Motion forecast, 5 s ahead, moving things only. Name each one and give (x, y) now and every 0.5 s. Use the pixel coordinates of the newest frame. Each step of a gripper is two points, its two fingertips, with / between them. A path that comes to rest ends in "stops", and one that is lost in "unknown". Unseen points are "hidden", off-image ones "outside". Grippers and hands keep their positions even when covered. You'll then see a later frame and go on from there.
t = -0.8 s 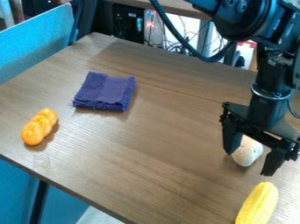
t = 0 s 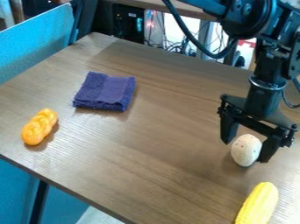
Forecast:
cream speckled bread roll: (247, 150) (247, 150) (242, 149) (229, 147) (178, 134) (127, 121) (75, 108) (96, 132) (100, 139) (98, 141) (103, 142)
black robot gripper: (226, 143)/(262, 161) (230, 143)/(265, 161) (224, 148)/(257, 166) (212, 151)/(238, 164) (162, 140)/(188, 150) (112, 128)/(138, 135) (61, 117)/(87, 121) (82, 139)/(106, 145) (87, 146)/(109, 152) (81, 151)/(110, 155) (103, 140)/(135, 144)

